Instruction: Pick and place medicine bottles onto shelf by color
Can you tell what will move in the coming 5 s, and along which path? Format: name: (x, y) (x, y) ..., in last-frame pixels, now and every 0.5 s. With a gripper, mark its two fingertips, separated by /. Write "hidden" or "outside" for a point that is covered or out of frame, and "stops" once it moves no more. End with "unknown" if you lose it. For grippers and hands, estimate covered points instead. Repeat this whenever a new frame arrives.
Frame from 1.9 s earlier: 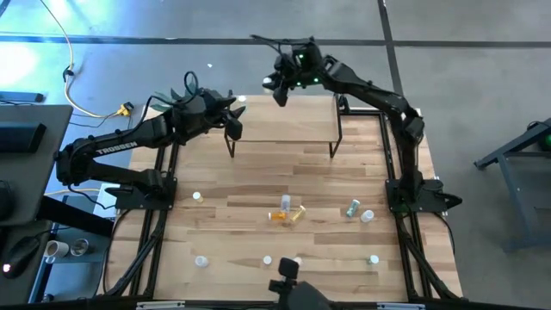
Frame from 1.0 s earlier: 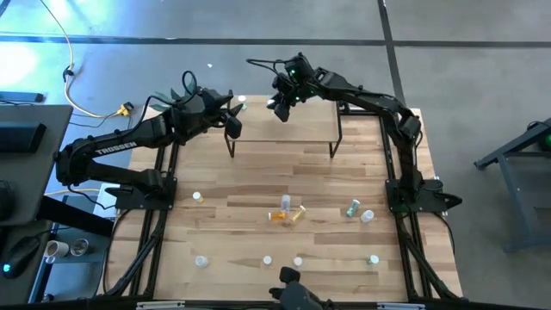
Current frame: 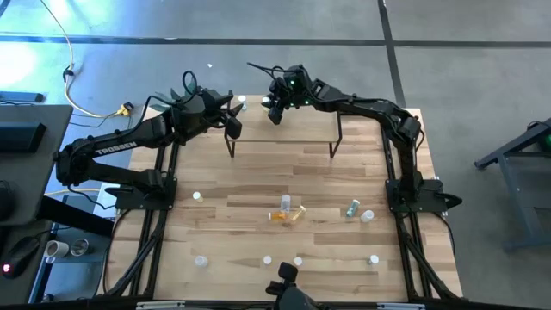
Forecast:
robot's left gripper: (233, 96)/(242, 104) (233, 96)/(242, 104) (233, 96)/(242, 104) (233, 97)/(242, 105) (232, 129)/(238, 138) (222, 173)/(225, 184) (205, 216)/(204, 228) (195, 244)/(194, 258) (189, 260)/(189, 273) (195, 259)/(198, 271) (199, 257)/(203, 268)
robot's right gripper: (262, 105)/(265, 100) (263, 105)/(265, 100) (263, 106)/(267, 98) (267, 98)/(271, 89) (277, 93)/(281, 84) (281, 91)/(285, 82) (271, 109)/(275, 102) (264, 144)/(266, 135) (262, 155)/(264, 145) stops

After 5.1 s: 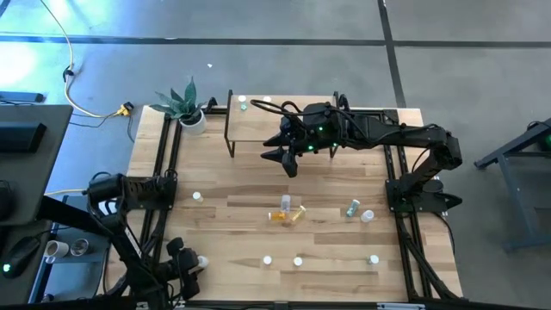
white medicine bottle: (201, 262) (205, 260) (212, 255) (227, 232) (242, 209) (250, 189) (252, 183) (254, 182) stops
robot's left gripper: (200, 257)/(204, 268) (204, 257)/(207, 264) (213, 251)/(215, 259) (231, 225)/(233, 233) (244, 206)/(245, 214) (252, 188)/(253, 195) (252, 182)/(254, 189) (253, 184)/(254, 191) (259, 182)/(260, 189) stops
robot's right gripper: (262, 156)/(264, 146) (262, 156)/(264, 146) (263, 161)/(265, 151) (269, 166)/(270, 156) (268, 166)/(270, 153) (261, 172)/(260, 157) (259, 177)/(258, 163) (255, 183)/(255, 170) (256, 186)/(256, 173) stops

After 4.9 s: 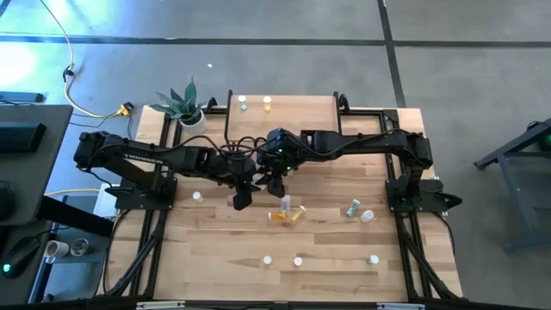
white medicine bottle: (258, 181) (259, 174) (266, 154) (279, 127) (291, 108) (300, 95) (297, 103) stops
robot's left gripper: (259, 181)/(260, 188) (258, 176)/(261, 187) (257, 162)/(261, 173) (255, 150)/(261, 160) (258, 136)/(264, 145) stops
robot's right gripper: (256, 184)/(257, 177) (257, 179)/(257, 172) (263, 157)/(263, 151) (278, 116)/(280, 109) (300, 88)/(303, 81) (295, 99)/(298, 94) (293, 106)/(296, 100) (294, 108)/(297, 102) (294, 108)/(297, 101) (292, 106)/(296, 97) (297, 100)/(302, 92)

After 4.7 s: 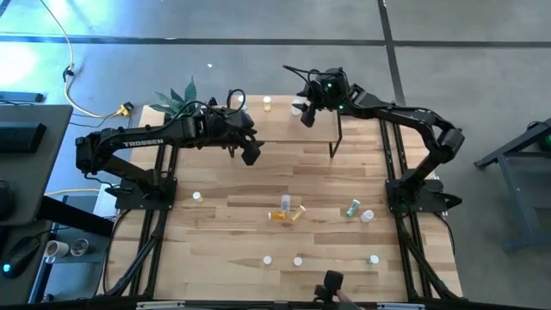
robot's left gripper: (257, 133)/(263, 142) (250, 133)/(256, 144) (241, 132)/(248, 143) (238, 158)/(241, 171) (235, 186)/(235, 199) (234, 196)/(234, 210) (238, 194)/(240, 207) stops
robot's right gripper: (293, 104)/(297, 95) (302, 106)/(306, 97) (309, 132)/(314, 126) (309, 165)/(314, 159) (310, 203)/(314, 194) (305, 236)/(306, 224) (302, 255)/(298, 243) (299, 264)/(294, 253) (299, 268)/(294, 257) stops

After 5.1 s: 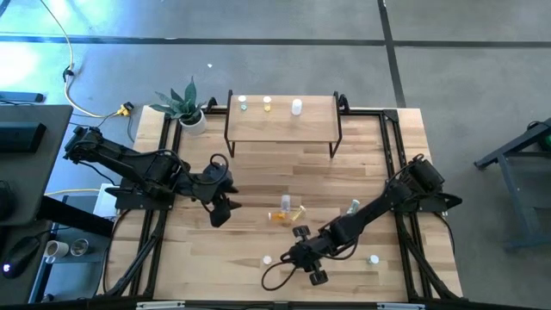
orange pill bottle with white cap: hidden hidden hidden (303, 145) (322, 111) (334, 90) (331, 92) hidden hidden hidden hidden
robot's left gripper: (238, 192)/(241, 205) (239, 190)/(241, 204) (240, 182)/(242, 197) (240, 171)/(243, 186) (237, 143)/(244, 155) (234, 123)/(244, 134) (232, 120)/(242, 129) stops
robot's right gripper: (297, 266)/(295, 259) (287, 244)/(288, 238) (281, 192)/(285, 187) (299, 137)/(304, 133) (323, 97)/(329, 94) (331, 89)/(336, 85) (328, 89)/(332, 85) (321, 104)/(325, 100) (319, 109)/(323, 105) stops

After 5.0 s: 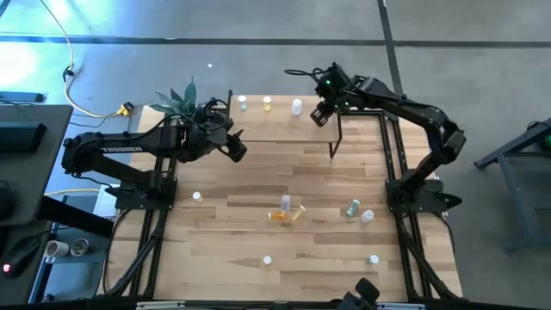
robot's left gripper: (232, 120)/(242, 130) (232, 120)/(242, 130) (232, 121)/(243, 130) (233, 122)/(241, 134) (219, 133)/(226, 145) (217, 138)/(223, 151) (218, 148)/(223, 162) (218, 151)/(222, 165) (218, 151)/(222, 165) (220, 151)/(225, 164) (225, 153)/(230, 167)
robot's right gripper: (319, 109)/(323, 105) (320, 109)/(326, 103) (319, 101)/(325, 96) (316, 109)/(323, 104) (303, 148)/(310, 143) (307, 181)/(316, 177) (326, 208)/(335, 205) (344, 221)/(354, 220) (356, 223)/(366, 221) (364, 219)/(374, 217) (370, 211)/(379, 210)

